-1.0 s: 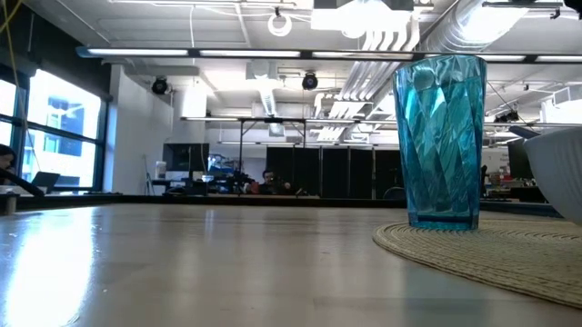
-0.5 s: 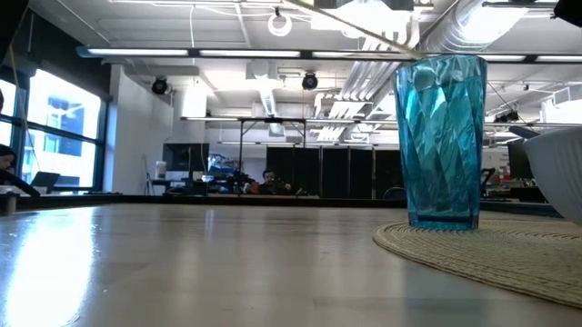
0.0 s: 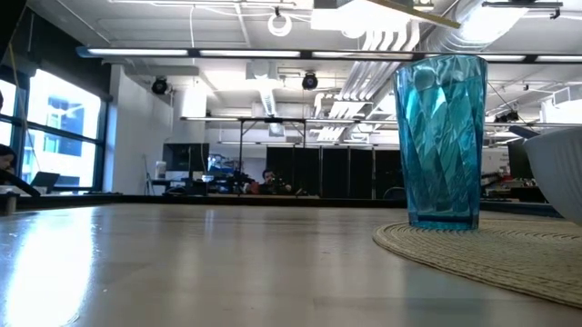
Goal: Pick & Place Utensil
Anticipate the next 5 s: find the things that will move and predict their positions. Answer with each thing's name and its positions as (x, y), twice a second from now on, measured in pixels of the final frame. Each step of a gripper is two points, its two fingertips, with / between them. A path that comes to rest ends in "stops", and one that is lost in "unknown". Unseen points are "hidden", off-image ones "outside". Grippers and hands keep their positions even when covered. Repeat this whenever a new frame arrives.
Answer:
wooden utensil: (382, 2) (377, 7) (386, 7) (406, 5) hidden (416, 9) (405, 91) (408, 94) (411, 96) stops
robot's left gripper: outside outside outside outside outside outside outside outside outside (144, 18)/outside (155, 66)/(151, 51)
robot's right gripper: outside outside (326, 11)/(326, 8) (325, 2)/(325, 2) outside outside outside/(397, 6) outside outside outside (484, 37)/(484, 37)

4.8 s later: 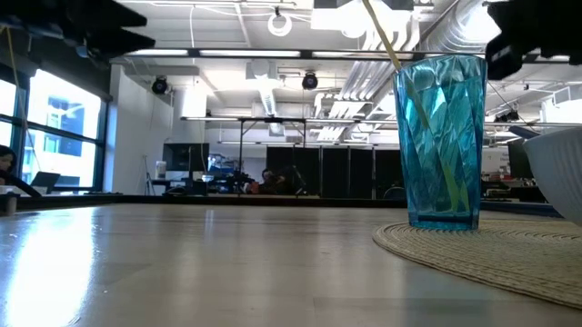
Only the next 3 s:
robot's left gripper: (153, 41)/(147, 23) (153, 81)/(148, 73) (117, 76)/(116, 75) (92, 51)/(92, 51) (118, 65)/(118, 65) stops
robot's right gripper: (488, 6)/(488, 6) (480, 47)/(480, 47) (480, 48)/(480, 48) (479, 53)/(479, 53) stops

